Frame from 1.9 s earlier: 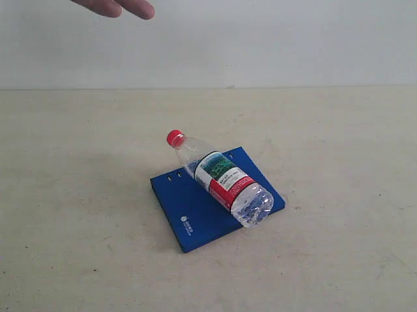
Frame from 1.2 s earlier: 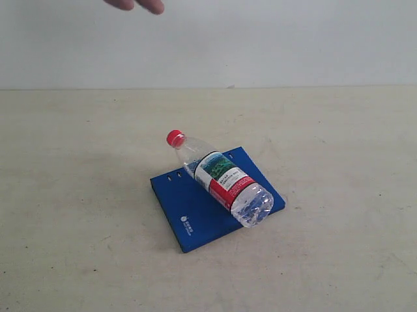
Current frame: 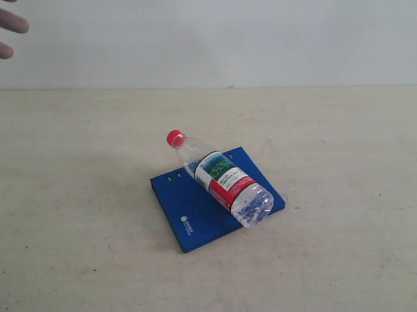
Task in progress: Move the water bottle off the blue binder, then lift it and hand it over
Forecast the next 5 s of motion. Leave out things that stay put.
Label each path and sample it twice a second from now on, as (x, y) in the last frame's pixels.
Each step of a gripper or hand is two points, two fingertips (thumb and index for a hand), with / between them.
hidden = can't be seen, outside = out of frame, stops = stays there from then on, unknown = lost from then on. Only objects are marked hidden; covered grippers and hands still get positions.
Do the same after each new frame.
clear water bottle with red cap: (222, 180) (222, 180) (222, 180) (222, 180) (220, 182) (226, 182) (260, 134) (309, 83) (346, 91) (372, 125) (377, 141)
human hand: (0, 0)/(25, 27) (4, 0)/(34, 5) (12, 0)/(46, 11) (11, 0)/(47, 14) (3, 0)/(37, 11) (1, 0)/(28, 11) outside (0, 0)/(5, 10) (14, 1)/(29, 18) (38, 3)/(70, 31) (11, 0)/(40, 14)
robot's right gripper: outside outside (293, 183)/(293, 183) (205, 97)/(215, 94) (175, 136)/(197, 122) (176, 154)/(193, 145) (201, 100)/(215, 90) (309, 31)/(326, 24) (309, 21)/(327, 15) (309, 34)/(335, 23) outside

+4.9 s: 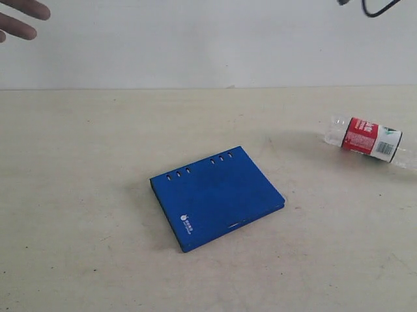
clear water bottle with red cap: (377, 141) (376, 143) (376, 143) (376, 143) (376, 143) (376, 144) (376, 144) (376, 144) (376, 144) (377, 132) (387, 117)
human hand: (13, 0)/(46, 14) (3, 0)/(14, 14) (0, 0)/(29, 3) (0, 0)/(11, 13) (0, 0)/(14, 18) (17, 0)/(52, 13) (59, 0)/(96, 8) (73, 0)/(111, 10) (64, 0)/(99, 10) (62, 0)/(96, 12) (67, 0)/(101, 10)

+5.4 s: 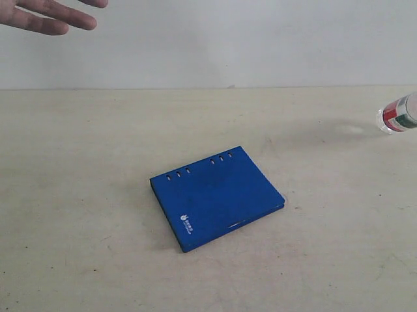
clear water bottle with red cap: (404, 113) (407, 112) (406, 92) (405, 84) hidden hidden hidden hidden (414, 104) stops
human hand: (72, 0)/(104, 2) (69, 0)/(103, 9) (66, 0)/(100, 9) (63, 0)/(96, 11) (52, 0)/(83, 15) (42, 0)/(72, 16) outside outside outside (134, 0)/(166, 1) outside
robot's right gripper: outside outside outside (380, 23)/(411, 14) (254, 216)/(278, 203) (235, 173)/(262, 174) (236, 157)/(264, 160) (263, 208)/(288, 192) (340, 167)/(371, 148) (337, 174)/(372, 170) (358, 233)/(395, 224)

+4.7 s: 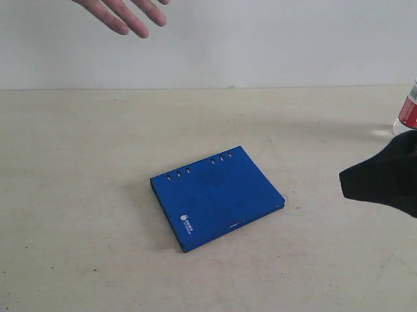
blue ring binder: (216, 197) (216, 197) (216, 197) (220, 199) (223, 203) (225, 205) (243, 216) (276, 235) (280, 236) (283, 237) (276, 236)
robot's left gripper: outside (41, 113)/(43, 113) (118, 184)/(148, 174) (156, 158)/(181, 154) (180, 180)/(197, 171) (196, 194)/(212, 183) (174, 184)/(194, 178) (232, 258)/(246, 247) (227, 222)/(245, 216) (221, 208)/(241, 203) (220, 209)/(239, 205)
robot's right gripper: (344, 185)/(379, 180) (336, 275)/(366, 257) (251, 197)/(299, 203) (194, 233)/(232, 247) (189, 189)/(189, 189) (273, 202)/(277, 201) (254, 207)/(288, 207) (268, 206)/(301, 204) (349, 211)/(386, 220) (326, 211)/(350, 219) (301, 222)/(321, 235)

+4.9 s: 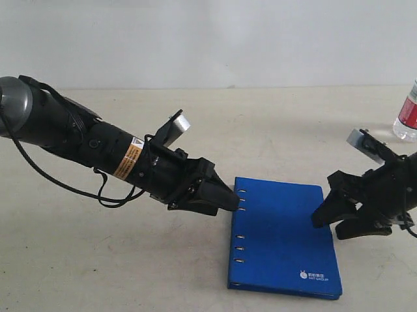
blue ring binder: (283, 237) (249, 232) (247, 229) (244, 222) (240, 212) (240, 206) (244, 204) (240, 196) (210, 189) (140, 197) (79, 179)
human hand: outside outside outside outside outside outside outside (146, 0)/(172, 6) (140, 0)/(162, 4) outside (123, 79)/(150, 60)
robot's left gripper: (220, 209)/(239, 205) (219, 209)/(239, 205) (219, 209)/(239, 205) (210, 199)/(229, 192) (170, 180)/(189, 168) (201, 182)/(209, 161) (213, 193)/(225, 175) (223, 186)/(231, 177) (184, 138)/(189, 134) (123, 153)/(131, 163) (18, 113)/(31, 117)
robot's right gripper: (311, 223)/(333, 235) (279, 198)/(290, 213) (261, 211)/(272, 223) (252, 215)/(254, 217) (249, 209)/(249, 209) (252, 201)/(252, 201) (264, 198)/(265, 198) (258, 203)/(261, 204) (270, 165)/(293, 166) (373, 133)/(374, 133) outside

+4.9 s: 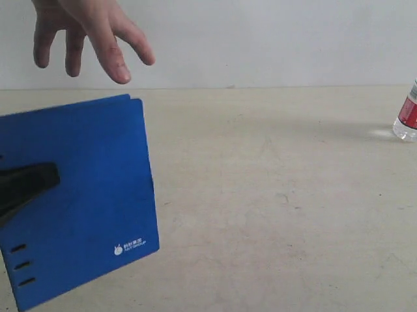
blue ring binder: (74, 198) (97, 107) (120, 16) (134, 2) (132, 0) (127, 1) (133, 1) (138, 2) (137, 6) (135, 10) (131, 14)
robot's left gripper: (33, 161)/(48, 168) (28, 19)/(49, 20) outside outside outside outside stops

